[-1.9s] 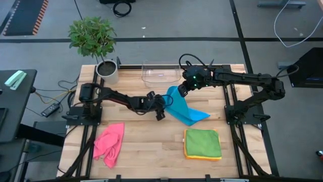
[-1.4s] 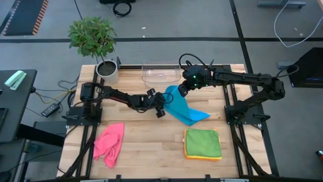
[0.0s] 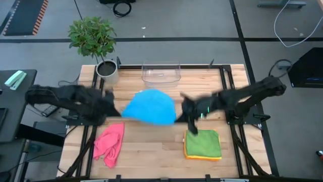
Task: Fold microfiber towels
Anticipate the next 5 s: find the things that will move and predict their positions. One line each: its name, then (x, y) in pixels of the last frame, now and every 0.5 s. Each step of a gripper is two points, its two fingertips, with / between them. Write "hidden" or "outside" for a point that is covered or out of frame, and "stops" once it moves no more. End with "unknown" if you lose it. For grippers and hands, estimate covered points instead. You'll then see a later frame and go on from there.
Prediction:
blue microfiber towel: (150, 108) (151, 131) (150, 128) (151, 127) (151, 127) (160, 123) (166, 119) (166, 119) (166, 118) (167, 118) (171, 117)
robot's left gripper: (122, 115)/(122, 115) (129, 133)/(129, 133) (127, 122)/(127, 122) (127, 117)/(129, 119) (134, 121)/(134, 121) (140, 128)/(140, 128) (149, 119)/(149, 119) (151, 127)/(151, 128) (156, 133)/(155, 133) (156, 123)/(156, 123) (153, 125)/(153, 125)
robot's right gripper: (174, 120)/(174, 120) (174, 135)/(174, 135) (172, 113)/(172, 113) (171, 108)/(174, 106) (165, 125)/(166, 124) (173, 114)/(173, 114) (174, 110)/(174, 110) (177, 116)/(177, 116) (178, 107)/(178, 107) (173, 113)/(173, 113) (178, 110)/(178, 110)

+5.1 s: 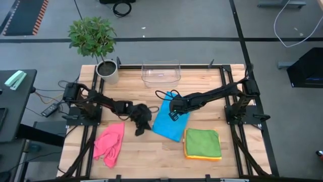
blue microfiber towel: (172, 117) (172, 117) (173, 117) (173, 117) (170, 121) (168, 124) (168, 124) stops
robot's left gripper: (151, 130)/(151, 130) (153, 128)/(153, 128) (153, 129)/(153, 129) (152, 129)/(152, 129) (151, 132)/(151, 132) (148, 140)/(148, 141) (148, 142)/(148, 142) (149, 142)/(149, 142) (149, 141)/(149, 142) (149, 141)/(149, 141) (145, 140)/(145, 140)
robot's right gripper: (178, 110)/(178, 110) (176, 109)/(176, 109) (178, 107)/(178, 107) (182, 107)/(182, 107) (173, 102)/(173, 102) (164, 105)/(164, 105) (166, 105)/(166, 105) (174, 107)/(174, 107) (179, 107)/(179, 107) (185, 111)/(185, 111) (178, 113)/(178, 113)

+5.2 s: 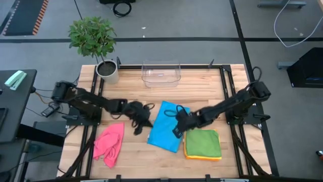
blue microfiber towel: (169, 126) (167, 125) (157, 121) (154, 120) (154, 120) (154, 120) (155, 120) (156, 121) (152, 129) (152, 131) (152, 128)
robot's left gripper: (153, 128)/(153, 128) (163, 116)/(163, 116) (148, 112)/(148, 112) (138, 132)/(137, 134) (142, 137)/(137, 144) (143, 139)/(139, 145) (141, 137)/(141, 137) (142, 138)/(142, 138) (138, 149)/(138, 149) (138, 125)/(138, 126) (142, 118)/(142, 118)
robot's right gripper: (176, 125)/(176, 125) (178, 123)/(178, 123) (174, 129)/(174, 129) (164, 136)/(164, 134) (168, 145)/(167, 140) (169, 146)/(168, 141) (169, 146)/(168, 141) (168, 141)/(168, 140) (166, 144)/(166, 144) (163, 123)/(163, 123) (166, 119)/(166, 119)

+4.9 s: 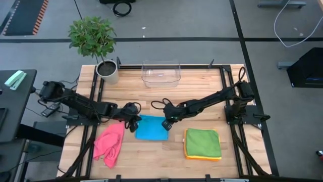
robot's left gripper: (141, 119)/(141, 119) (141, 117)/(142, 117) (141, 115)/(142, 118) (141, 119)/(141, 120) (142, 118)/(142, 119) (144, 114)/(145, 116) (142, 130)/(138, 136) stops
robot's right gripper: (166, 120)/(166, 120) (166, 117)/(166, 117) (165, 115)/(167, 113) (164, 133)/(164, 132) (167, 136)/(167, 136) (166, 134)/(166, 134) (167, 140)/(167, 134) (165, 139)/(165, 133) (166, 142)/(165, 136) stops

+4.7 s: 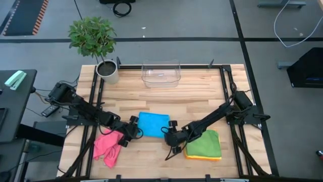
blue microfiber towel: (154, 125) (154, 125) (168, 121) (182, 117) (199, 123) (208, 125) (204, 138) (203, 143) stops
robot's left gripper: (140, 132)/(138, 138) (142, 132)/(140, 137) (143, 133)/(143, 133) (162, 119)/(162, 120) (188, 123)/(188, 124) (192, 132)/(192, 133) (190, 147)/(190, 147) (188, 150)/(188, 152) (194, 143)/(194, 149) (194, 141)/(194, 142) (188, 137)/(188, 137)
robot's right gripper: (167, 141)/(166, 135) (167, 139)/(167, 135) (167, 131)/(167, 131) (192, 112)/(192, 112) (218, 115)/(218, 115) (226, 128)/(226, 128) (225, 150)/(225, 150) (223, 157)/(223, 156) (224, 160)/(224, 155) (225, 152)/(224, 145) (217, 141)/(217, 140)

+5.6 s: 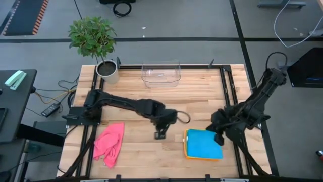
pink microfiber towel: (109, 144) (109, 144) (109, 144) (120, 138) (135, 130) (140, 125) (139, 124) (139, 122) (150, 112) (157, 113) (156, 125)
robot's left gripper: (165, 126)/(165, 127) (129, 126)/(129, 128) (121, 122)/(122, 128) (128, 124)/(128, 125) (141, 114)/(141, 114) (139, 113)/(139, 113) (138, 107)/(138, 107) (136, 107)/(136, 107) (139, 97)/(139, 97) (136, 82)/(136, 82) (133, 130)/(133, 130)
robot's right gripper: (207, 130)/(207, 130) (175, 127)/(175, 126) (165, 127)/(166, 125) (165, 126)/(166, 124) (156, 118)/(157, 115) (154, 131)/(156, 126) (149, 136)/(153, 132) (152, 135)/(153, 134) (168, 119)/(168, 119) (176, 84)/(176, 84) (172, 139)/(172, 139)

